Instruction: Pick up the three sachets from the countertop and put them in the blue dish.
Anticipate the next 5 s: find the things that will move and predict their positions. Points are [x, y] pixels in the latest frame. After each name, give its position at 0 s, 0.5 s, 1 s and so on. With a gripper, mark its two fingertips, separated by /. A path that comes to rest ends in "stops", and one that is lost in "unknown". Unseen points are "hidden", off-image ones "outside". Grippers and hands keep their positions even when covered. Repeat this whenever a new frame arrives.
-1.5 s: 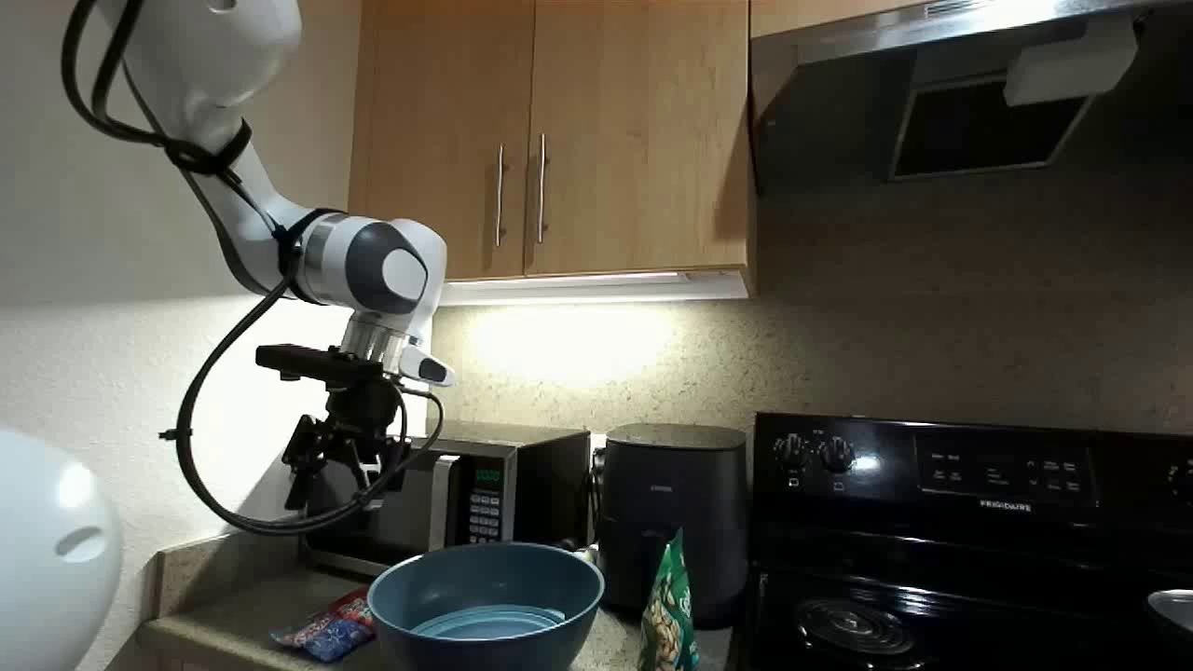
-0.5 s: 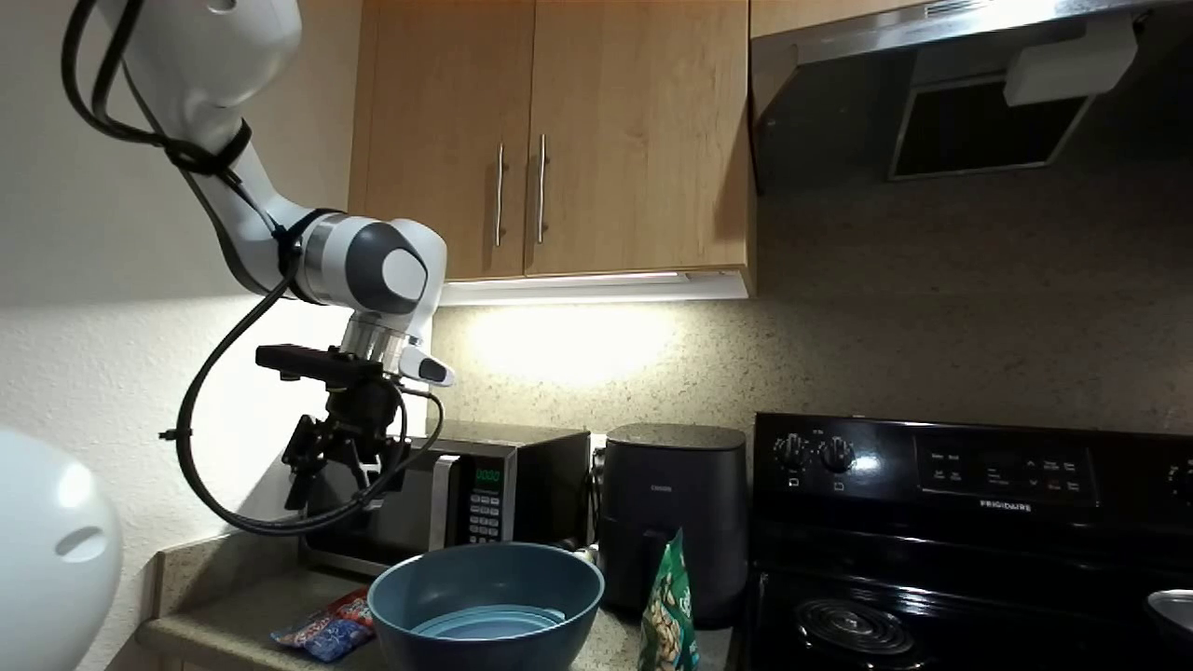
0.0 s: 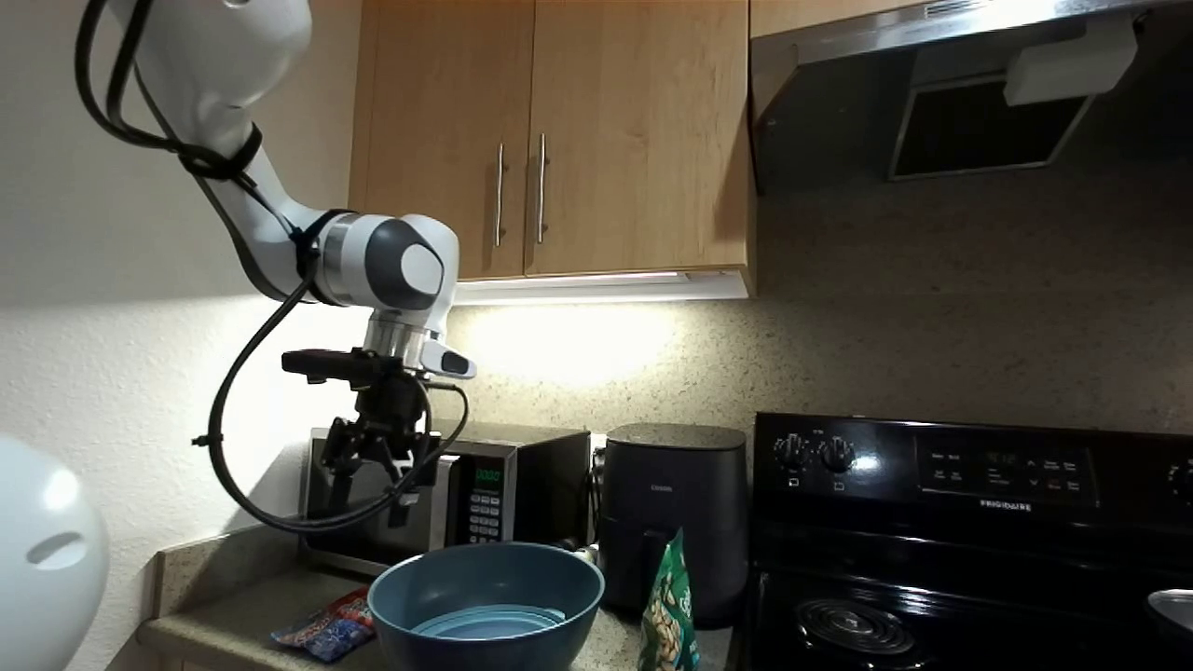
gripper: [392, 528]/[337, 513] [483, 501]/[433, 495] [493, 494]/[442, 489] [569, 501]/[513, 497] [572, 505]/[515, 499] [616, 515]/[557, 501] [624, 519]/[565, 504] [658, 519]/[595, 508] [688, 528]/[624, 518] [690, 545]/[627, 532] [683, 569]/[640, 558]

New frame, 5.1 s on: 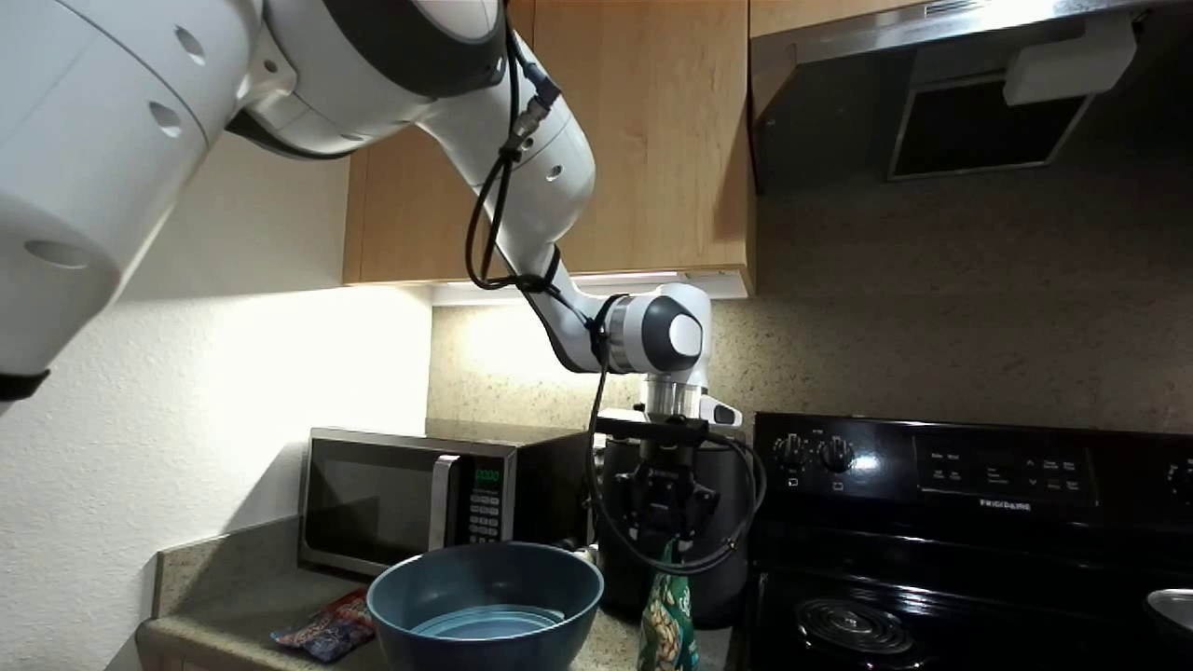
green snack sachet: [667, 615] [666, 615] [665, 615] [664, 615] [658, 583] [650, 543] [636, 499] [563, 451] [521, 453] [495, 506] [481, 563]
gripper: [677, 570]/[643, 561] [661, 562]/[658, 562] [666, 564]/[664, 563] [678, 578]/[648, 568] [665, 584]/[657, 581] [658, 561]/[657, 561] [640, 450]/[639, 450] [564, 401]/[563, 401] [518, 404]/[516, 404] [504, 444]/[503, 444] [487, 534]/[482, 534]

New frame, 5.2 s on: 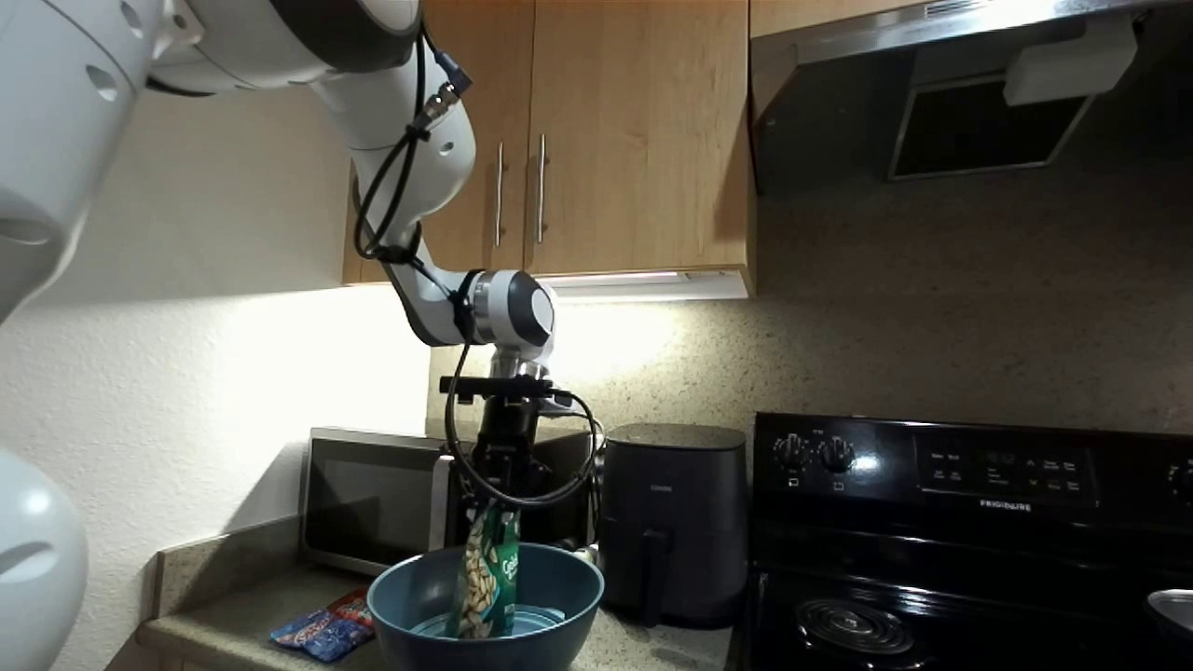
gripper: [498, 545]/[479, 544] [522, 487]/[474, 489] [482, 449]/[419, 455] [475, 449]/[411, 455] [421, 494]/[355, 497] [382, 527]/[315, 529] [367, 547]/[298, 550] [335, 608]/[264, 612] [341, 624]/[271, 629] [356, 624]/[287, 634] [355, 631]/[287, 646]

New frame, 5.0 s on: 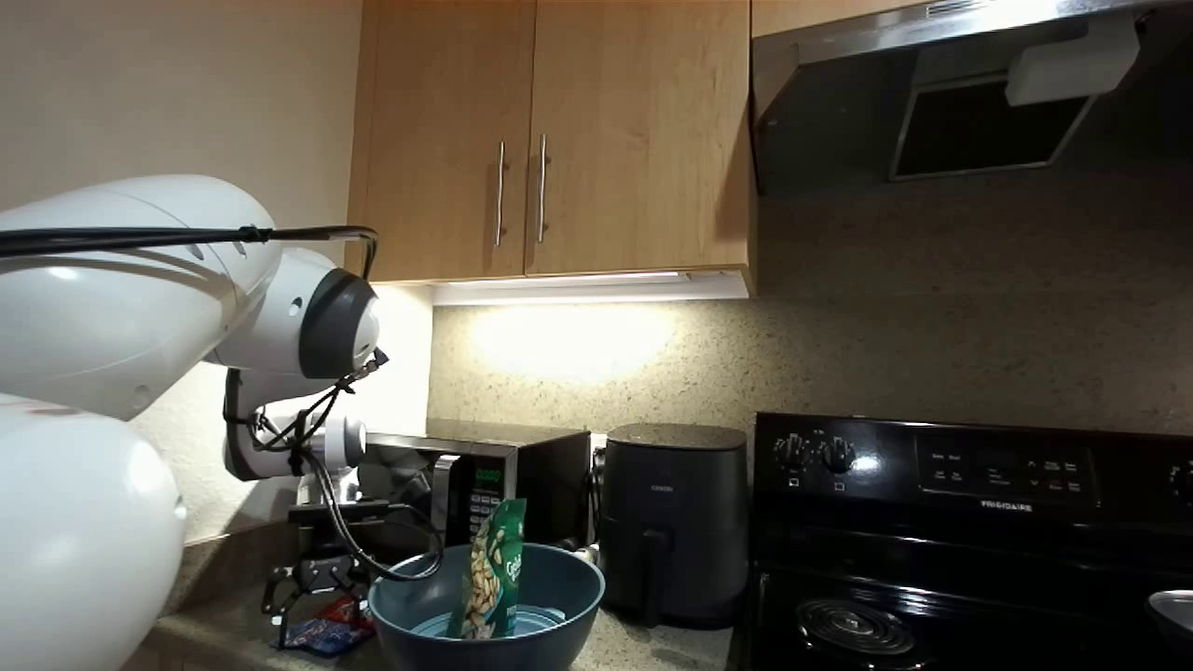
blue sachet: [322, 636] [325, 633] [338, 617] [351, 537] [373, 500] [383, 492] [395, 522] [451, 541] [458, 585] [460, 615] [460, 615]
gripper: [355, 631]/[287, 646] [353, 633]/[312, 642] [349, 622]/[332, 625] [357, 539]/[347, 541] [377, 494]/[368, 496] [388, 492]/[379, 495] [403, 522]/[395, 525] [458, 541]/[451, 543] [468, 544]/[447, 548] [448, 528]/[403, 536] [396, 523]/[338, 536]

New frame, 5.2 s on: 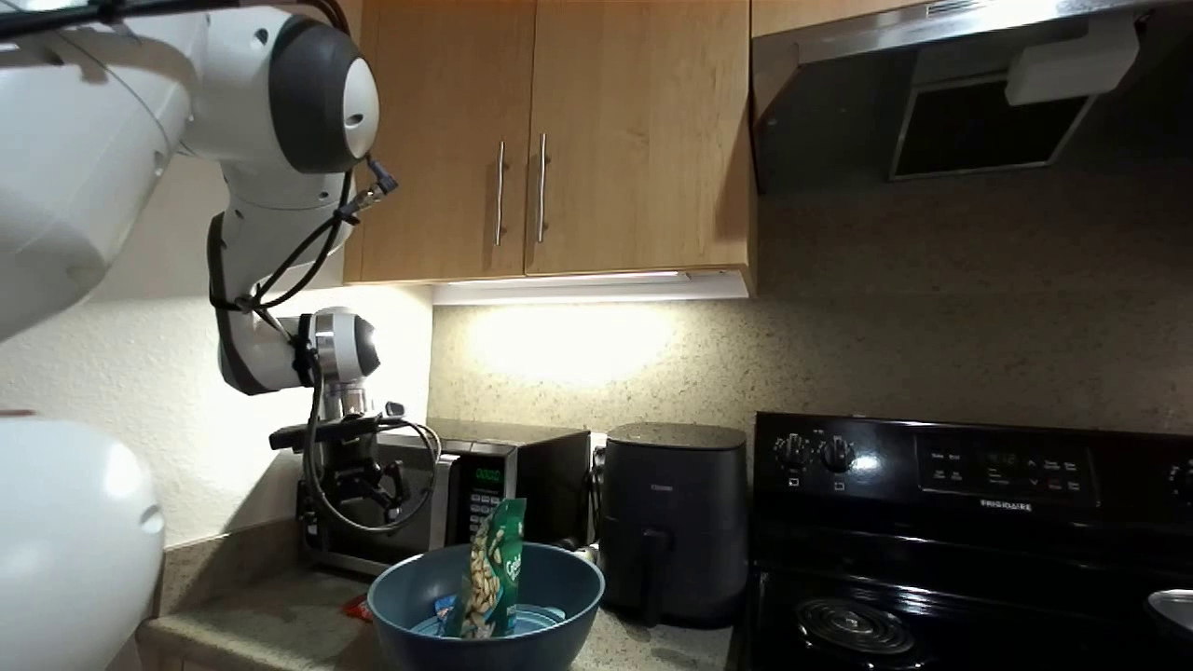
red sachet: [377, 609] [377, 609] [377, 609] [377, 609] [377, 611] [380, 623] [386, 641] stops
gripper: [390, 537]/[329, 551] [379, 570]/[316, 585] [387, 571]/[325, 589] [385, 581]/[327, 599] [396, 606]/[336, 627] [393, 632]/[354, 640] [364, 636]/[357, 636] [361, 606]/[342, 607] [398, 616]/[348, 624] [405, 638]/[340, 651] [388, 657]/[349, 664]

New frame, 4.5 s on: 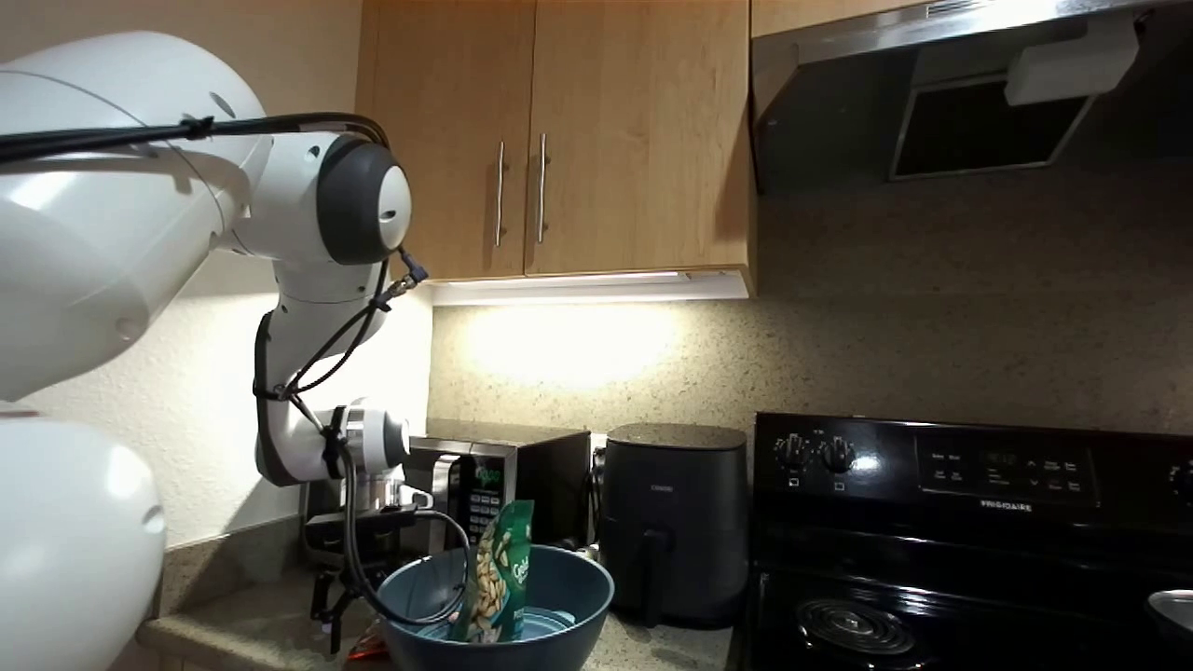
red sachet: [382, 645] [382, 645] [382, 645] [382, 645] [382, 645] [386, 648] [387, 637] [379, 565] [382, 512] [425, 538] [448, 565]
gripper: [405, 639]/[340, 653] [386, 658]/[350, 665] [388, 616]/[347, 626] [418, 571]/[361, 587] [425, 613]/[369, 631] [417, 637]/[371, 651] [401, 637]/[380, 643] [362, 560]/[354, 561] [363, 510]/[357, 512] [423, 538]/[417, 539] [449, 568]/[431, 571]

